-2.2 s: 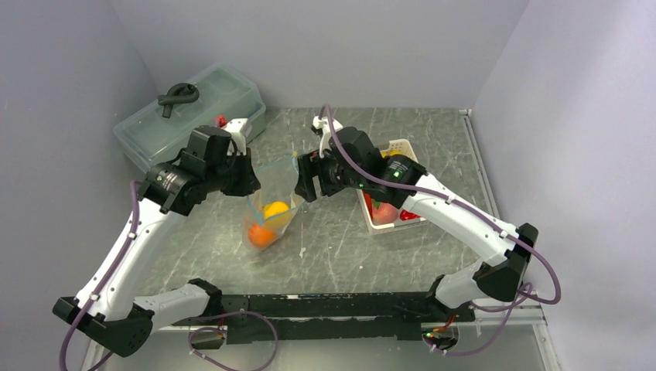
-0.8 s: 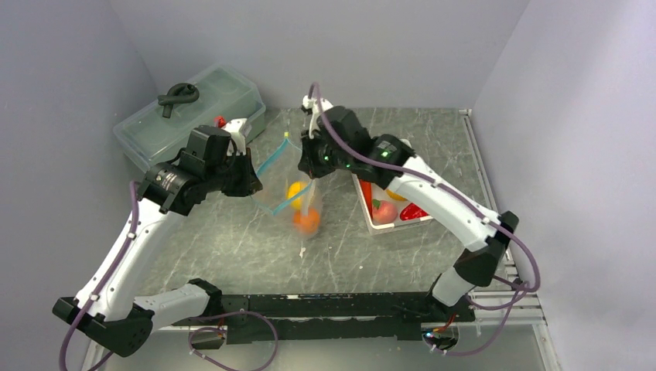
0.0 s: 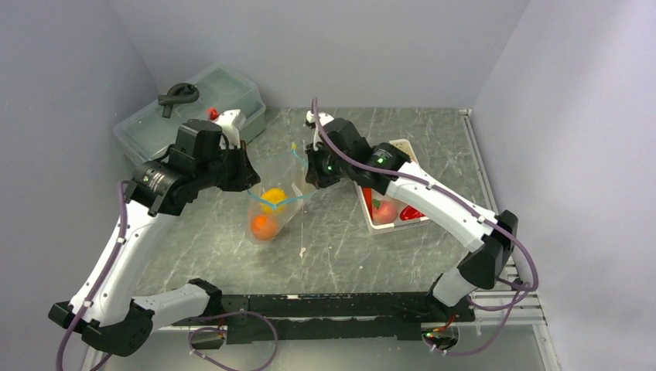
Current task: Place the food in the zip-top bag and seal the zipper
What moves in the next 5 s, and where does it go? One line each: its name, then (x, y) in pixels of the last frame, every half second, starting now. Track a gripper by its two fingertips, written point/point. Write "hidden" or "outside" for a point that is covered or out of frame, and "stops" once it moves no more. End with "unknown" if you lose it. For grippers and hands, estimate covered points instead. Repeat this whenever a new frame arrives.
clear zip-top bag with blue zipper: (277, 194) (297, 210) (296, 203) (288, 198) (289, 209) (288, 198) (281, 202) stops
orange fruit: (263, 226) (301, 233) (297, 229) (277, 223) (275, 234) (285, 228) (272, 233) (266, 234) stops
yellow pear: (273, 201) (295, 207) (289, 204) (276, 196) (278, 208) (287, 202) (277, 204) (273, 206) stops
robot's left gripper: (259, 179)/(259, 179) (271, 206)/(271, 206) (274, 185)/(274, 185) (269, 188)/(269, 188) (272, 190)/(272, 190) (266, 184)/(266, 184) (265, 185)/(265, 185) (262, 186)/(262, 186) stops
robot's right gripper: (308, 178)/(308, 178) (322, 196)/(322, 196) (320, 180)/(321, 180) (322, 184)/(323, 184) (322, 189)/(323, 189) (318, 170)/(332, 165) (349, 154)/(370, 150) (370, 162)/(398, 161) (371, 163)/(399, 162) (369, 159)/(396, 159) (369, 158)/(391, 158)

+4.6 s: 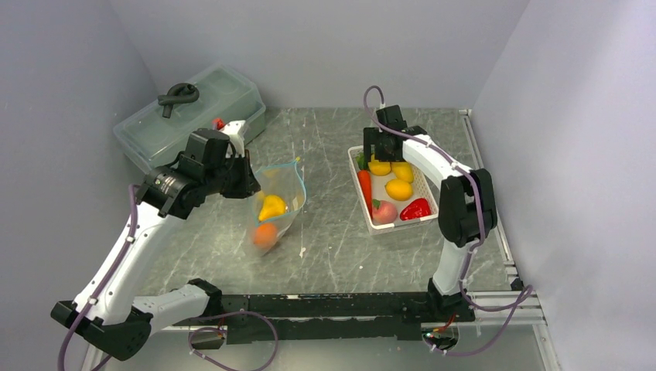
yellow lemon: (380, 164) (380, 164) (380, 164) (382, 164) (382, 150) (363, 153) (339, 162) (308, 163) (286, 176) (287, 185) (287, 183)
robot's right gripper: (369, 160)/(394, 160) (369, 160)/(390, 160) (375, 160)/(386, 160) (379, 160)/(390, 160) (381, 148)/(394, 148) (365, 150)/(376, 147) (342, 165)/(351, 158) (310, 166)/(318, 157) (287, 180)/(294, 170) stops

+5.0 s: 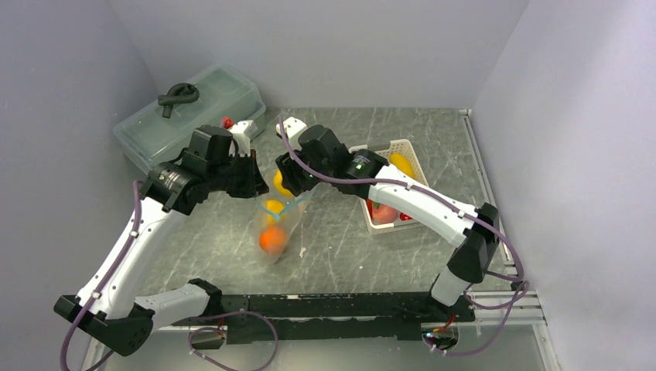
clear zip-top bag with blue zipper: (280, 209) (281, 209) (279, 208) (269, 207) (263, 206) (264, 208) (265, 209) stops
orange fruit: (273, 240) (270, 241) (265, 241) (251, 235) (245, 234) (247, 237) (249, 239) stops
yellow pear: (274, 211) (275, 211) (275, 210) (266, 205) (260, 204) (261, 206) (262, 208) (262, 209) stops
yellow lemon: (287, 182) (287, 203) (283, 218) (273, 216) (267, 215) (269, 217) (271, 219) (270, 221) stops
robot's left gripper: (268, 189)/(268, 189) (270, 190)/(270, 190) (267, 191)/(267, 191) (252, 183)/(252, 183) (247, 182)/(247, 182) (250, 186)/(250, 186) (249, 187)/(249, 187) stops
robot's right gripper: (285, 184)/(297, 173) (280, 186)/(296, 172) (286, 176)/(304, 161) (314, 154)/(339, 139) (365, 146)/(386, 141) (372, 160)/(387, 160) (366, 171)/(379, 172) (364, 177)/(375, 178) (363, 189)/(372, 189) (362, 196)/(375, 197) (366, 201)/(375, 201)

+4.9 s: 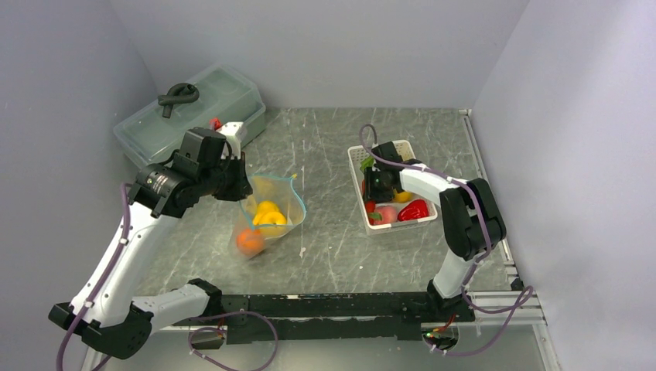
carrot with green leaves: (367, 188) (373, 169) (371, 161) (357, 156) (326, 191) (306, 215) (301, 224) (295, 223) (287, 218) stops
pink peach: (384, 215) (385, 214) (379, 208) (376, 195) stops
robot's left gripper: (252, 190)/(252, 190) (252, 192)/(252, 192) (252, 191)/(252, 191) (254, 190)/(254, 190) (255, 190)/(255, 190) (256, 189)/(256, 189) (258, 191)/(258, 191) (259, 196)/(259, 196) stops
robot's right gripper: (365, 201)/(374, 202) (370, 175)/(380, 176) (368, 167)/(378, 167) (353, 167)/(361, 166) (328, 205)/(333, 201) (312, 230)/(316, 225) (306, 238)/(311, 234) (296, 233)/(303, 230) (283, 225)/(291, 223) (274, 221)/(288, 218) (285, 209)/(297, 204)

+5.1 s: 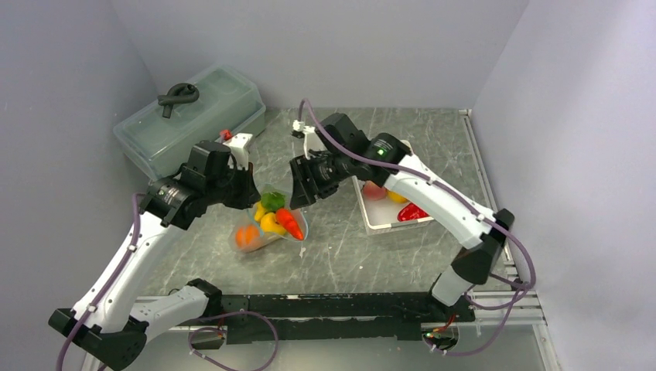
pink peach: (375, 190) (375, 190) (375, 190) (375, 190) (375, 190) (376, 188) (376, 179) (366, 166) (331, 174) (300, 188) (287, 196)
robot's right gripper: (291, 207)/(303, 201) (333, 194)/(349, 187) (366, 181)/(387, 177) (365, 182)/(387, 181) (364, 188)/(387, 187) (364, 188)/(385, 187) (368, 178)/(389, 177) (363, 163)/(384, 162) (327, 179)/(342, 170) (298, 193)/(309, 178) (280, 201)/(290, 186)

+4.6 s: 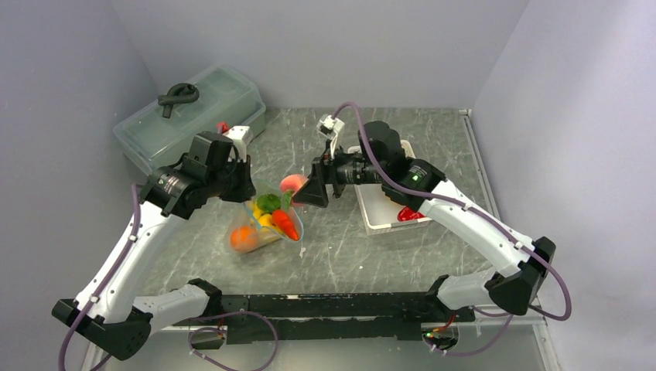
pink peach: (294, 191) (285, 198) (276, 205) (268, 211) (262, 216) (256, 221) stops
robot's right gripper: (294, 197)/(305, 181) (278, 202)/(288, 187) (273, 208)/(286, 196) (266, 221)/(280, 209) (265, 224)/(282, 207) (277, 205)/(297, 184) (317, 180)/(346, 165) (366, 176)/(397, 173) (386, 190)/(415, 190) (387, 186)/(415, 186) (386, 185)/(413, 185)

